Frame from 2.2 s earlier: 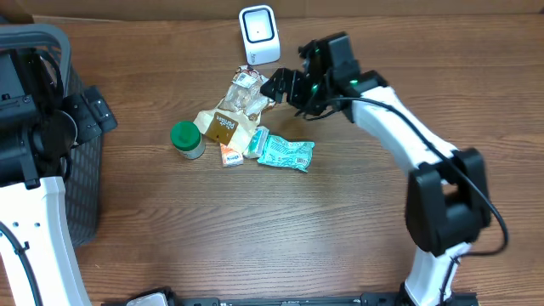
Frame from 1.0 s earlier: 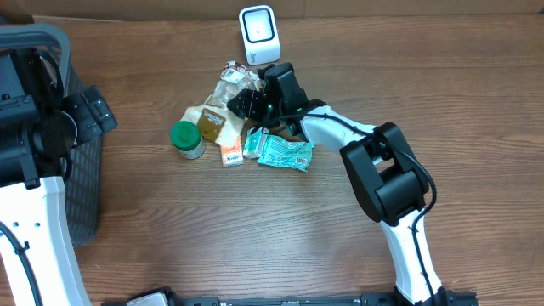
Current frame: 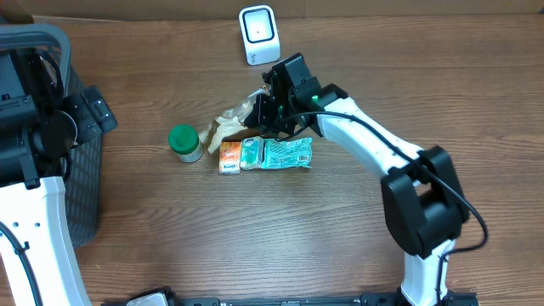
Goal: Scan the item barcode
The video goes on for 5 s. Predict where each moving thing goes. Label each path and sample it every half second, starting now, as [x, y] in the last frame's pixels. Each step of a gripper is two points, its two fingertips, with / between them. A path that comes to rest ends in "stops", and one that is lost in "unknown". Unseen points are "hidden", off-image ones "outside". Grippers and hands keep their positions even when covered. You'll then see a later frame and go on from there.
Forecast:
beige and brown snack pouch: [241, 121] [246, 145] [252, 146] [251, 148] [245, 152] [248, 154] [249, 152] [243, 143] [243, 134] [244, 119] [246, 130]
small teal tissue pack: [252, 153] [251, 156] hidden hidden hidden hidden hidden hidden hidden [242, 160] [247, 165]
small orange tissue pack: [230, 157] [232, 175] [235, 186] [235, 188] [234, 188] stops
robot's right gripper: [250, 126]/[250, 126] [274, 157]/[274, 157] [276, 144]/[300, 145] [260, 147]/[280, 151] [251, 151]/[268, 158] [257, 158]/[280, 167] [257, 173]/[285, 181] [232, 164]/[261, 173] [242, 151]/[265, 158] [250, 143]/[256, 144] [257, 150]/[257, 150]

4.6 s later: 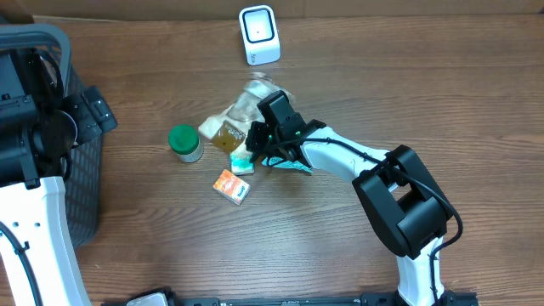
beige and brown snack pouch: [244, 116] [246, 133] [273, 157] [285, 159] [285, 159] [277, 157] [275, 149] [277, 137] [280, 125] [280, 102] [280, 72]
robot's right gripper: [252, 143]/[253, 144] [259, 153]/[259, 153] [290, 174]/[291, 174] [318, 161]/[343, 161] [308, 164]/[335, 168] [284, 165]/[305, 171] [281, 167]/[288, 170] [289, 167]/[291, 168] [293, 150]/[294, 150] [293, 119]/[294, 119] [300, 101]/[300, 101]

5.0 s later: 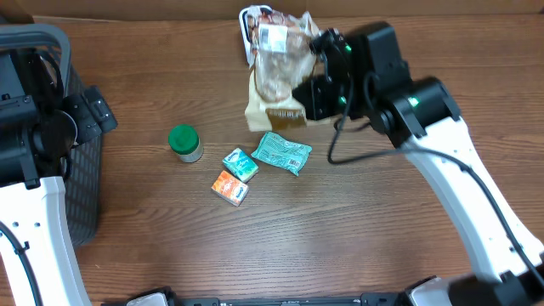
beige and brown snack pouch: [280, 70] [299, 12] [289, 17] [285, 18] [283, 19] [284, 20] hidden hidden [437, 139] stops
robot's right gripper: [301, 96]/[301, 96] [310, 20]/[310, 20] [306, 25]/[306, 25] [303, 31]/[303, 31] [302, 30]/[302, 30] [312, 35]/[312, 35] [381, 67]/[381, 67] [436, 119]/[436, 120] [444, 136]/[448, 144] [424, 127]/[444, 150] [332, 126]/[340, 128]

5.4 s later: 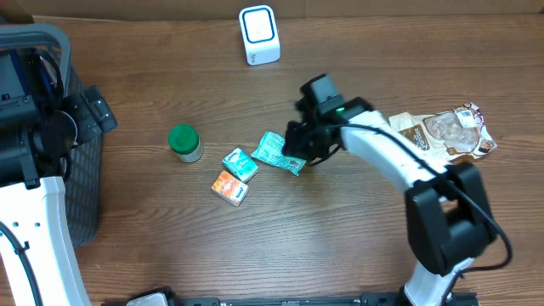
teal wipes packet: [282, 153] [283, 154] [283, 154] [283, 154] [284, 154] [290, 153] [292, 152] [295, 150] [289, 152] [282, 156] [277, 149]
robot's right gripper: [287, 154]/[290, 155] [302, 168]/[305, 169] [322, 139]/[328, 140] [305, 146]/[305, 146] [260, 137]/[260, 137] [283, 169]/[283, 169] [314, 142]/[314, 142] [306, 116]/[334, 110] [297, 138]/[316, 131] [292, 151]/[297, 150] [290, 153]/[291, 153]

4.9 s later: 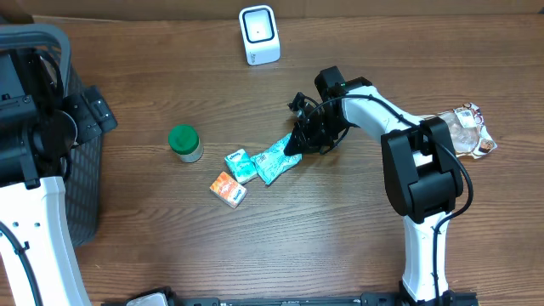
teal wipes packet: [276, 159] [281, 110] [286, 105] [285, 68] [281, 18] [275, 21] [264, 23] [262, 28] [302, 59] [351, 97] [401, 134]
robot's right gripper: [290, 154]/[291, 154] [299, 107]/[300, 107] [307, 104]/[308, 104] [301, 52]/[303, 51] [285, 9]/[287, 8] [281, 20]/[282, 19] [275, 21]/[276, 20] [270, 34]/[271, 32] [370, 104]/[372, 103] [423, 135]/[424, 136] [414, 137]/[415, 137]

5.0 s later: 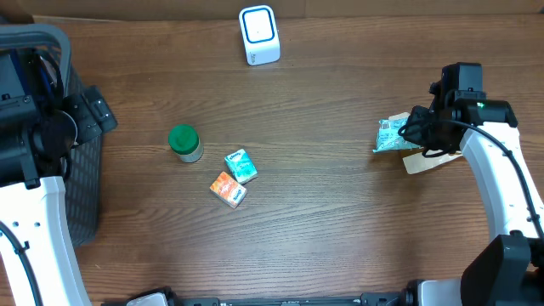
teal wipes packet: [401, 134] [397, 146] [394, 151] stops
small teal tissue pack: [241, 166] [241, 166] [241, 166] [241, 166] [241, 166] [240, 166] [240, 167] [245, 148] [270, 113] [303, 87] [274, 108]
robot's right gripper: [414, 137]/[415, 137] [386, 121]/[425, 133] [322, 115]/[347, 117] [267, 157]/[284, 158] [253, 172]/[266, 172] [253, 171]/[263, 171] [252, 177]/[257, 177] [263, 165]/[263, 165] [277, 120]/[277, 120] [313, 102]/[313, 102] [284, 127]/[284, 127]

